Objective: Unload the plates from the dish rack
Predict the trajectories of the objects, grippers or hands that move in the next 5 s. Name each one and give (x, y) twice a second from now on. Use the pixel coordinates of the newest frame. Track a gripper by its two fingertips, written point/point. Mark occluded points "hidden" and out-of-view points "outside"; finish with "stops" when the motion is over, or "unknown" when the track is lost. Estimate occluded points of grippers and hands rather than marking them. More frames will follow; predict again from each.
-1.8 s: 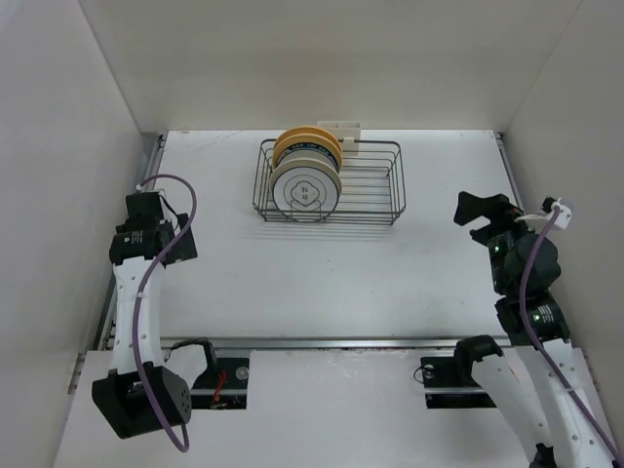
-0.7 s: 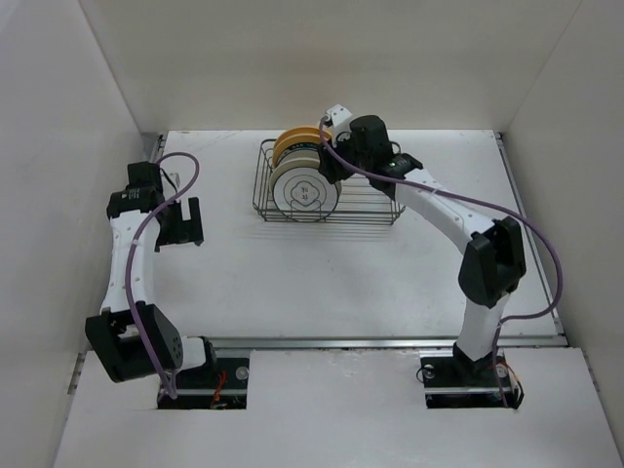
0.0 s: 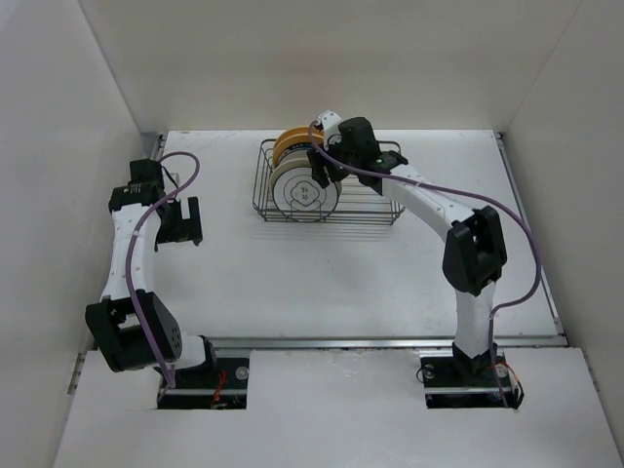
white plate with thin dark rim: (305, 194) (305, 194) (305, 194) (305, 194) (306, 194) (307, 189) (306, 177) (277, 225) (268, 280) (268, 289) (268, 290)
robot's left gripper: (157, 248)/(196, 242) (156, 248)/(195, 243) (155, 249)/(195, 243) (155, 249)/(194, 243) (155, 249)/(194, 243) (155, 248)/(195, 243) (156, 248)/(195, 243) (155, 248)/(195, 243) (154, 248)/(194, 243) (177, 217)/(213, 221) (264, 167)/(284, 180)
robot's right gripper: (313, 176)/(331, 163) (318, 167)/(335, 153) (318, 186)/(329, 178) (322, 184)/(334, 176) (322, 181)/(326, 179) (327, 178)/(329, 177) (336, 160)/(337, 159) (298, 204)/(298, 204) (285, 267)/(287, 265) (283, 249)/(293, 236) (345, 185)/(363, 178)

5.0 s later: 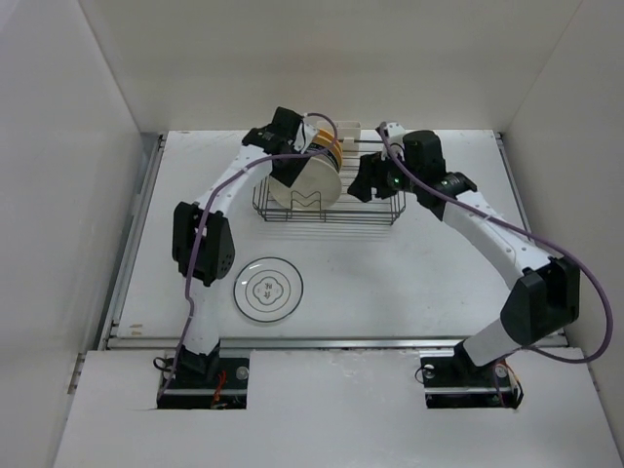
cream plate: (305, 184) (305, 184) (305, 184) (307, 180) (309, 158) (338, 217) (344, 292) (343, 283) stops
robot's left gripper: (270, 170)/(285, 180) (265, 167)/(275, 173) (271, 168)/(279, 173) (273, 170)/(275, 172) (268, 148)/(270, 150) (301, 198)/(303, 200) (319, 264)/(320, 266) (318, 258)/(320, 261) (317, 235)/(328, 249) (265, 197)/(281, 210) (242, 193)/(258, 195)
robot's right gripper: (348, 190)/(367, 183) (353, 193)/(373, 187) (352, 195)/(371, 189) (352, 196)/(371, 190) (357, 191)/(378, 186) (409, 161)/(433, 169) (417, 173)/(442, 183) (419, 177)/(444, 187) (403, 171)/(429, 179) (366, 158)/(383, 160) (332, 175)/(343, 173)

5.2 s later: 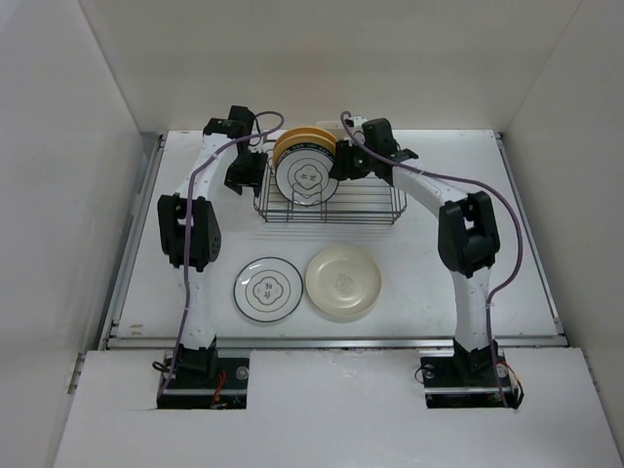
white plate with thin dark rim: (307, 176) (307, 168) (306, 160) (299, 179) (275, 278) (269, 287) stops
robot's left gripper: (243, 193)/(257, 195) (255, 196)/(257, 196) (256, 196)/(258, 196) stops
robot's right gripper: (329, 175)/(339, 173) (329, 174)/(329, 174) (339, 162)/(339, 162) (326, 186)/(326, 186) (297, 267)/(299, 265) (297, 244)/(310, 232) (306, 158)/(321, 150) (308, 154)/(324, 147) (310, 151)/(322, 145) (322, 160)/(332, 155) (328, 159)/(328, 159)

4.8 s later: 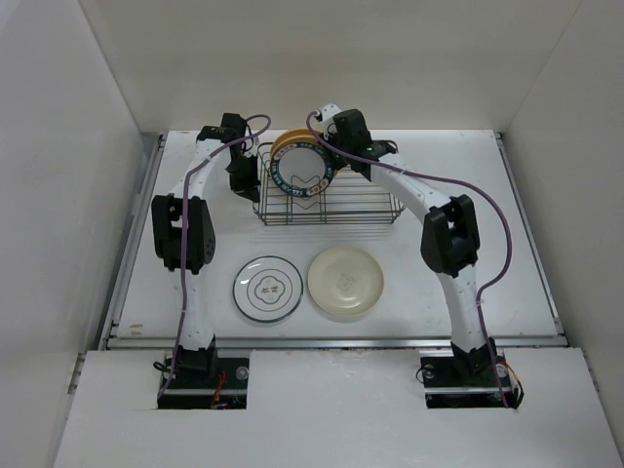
plate with green lettered rim: (301, 170) (309, 155) (297, 159) (282, 194) (289, 186) (295, 165) (274, 254) (268, 285) stops
robot's right gripper: (328, 158)/(328, 158) (336, 151)/(336, 151) (322, 170)/(322, 170) (308, 203)/(308, 203) (318, 183)/(318, 183) (329, 164)/(329, 164) (300, 244)/(300, 244) (293, 261)/(306, 248) (313, 141)/(328, 133) (309, 159)/(322, 152) (311, 148)/(326, 140)

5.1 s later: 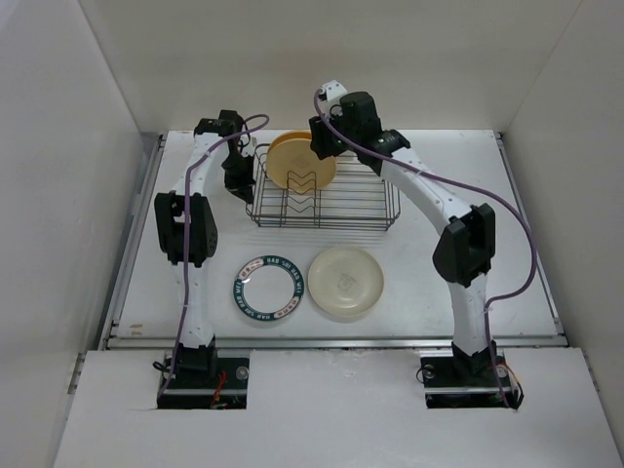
yellow plate: (301, 166) (301, 166) (301, 159) (308, 102) (343, 177) (347, 262) (342, 278) stops
yellow plate: (302, 157) (302, 157) (302, 157) (304, 159) (304, 159) (304, 158) (304, 158) (304, 158) (304, 158) (304, 138) (317, 113)
robot's right gripper: (312, 146)/(326, 138) (315, 152)/(323, 147) (332, 150)/(332, 150) (349, 101)/(349, 101) (375, 194)/(375, 194) (384, 260)/(384, 260) (377, 270)/(393, 269) (357, 185)/(375, 180) (318, 159)/(337, 153) (331, 151)/(332, 150) (349, 94)/(350, 93)

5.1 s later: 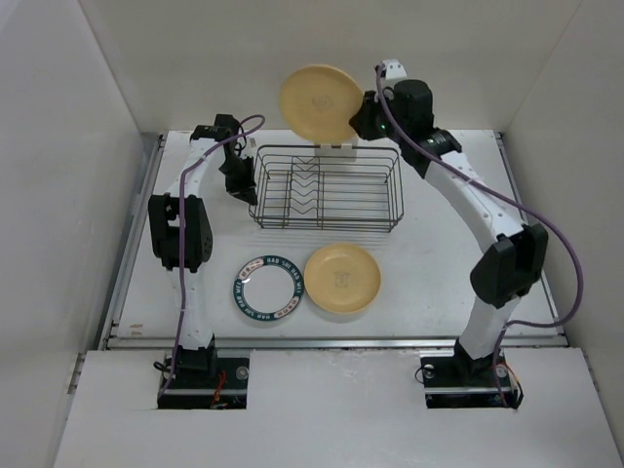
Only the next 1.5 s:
yellow plate: (322, 104) (336, 208) (345, 275) (342, 277)
robot's left gripper: (256, 204)/(257, 203) (254, 204)/(257, 203) (247, 202)/(257, 200) (220, 183)/(235, 181)
robot's right gripper: (350, 122)/(352, 122) (378, 264)/(380, 264) (373, 272)/(394, 271) (438, 186)/(474, 198)

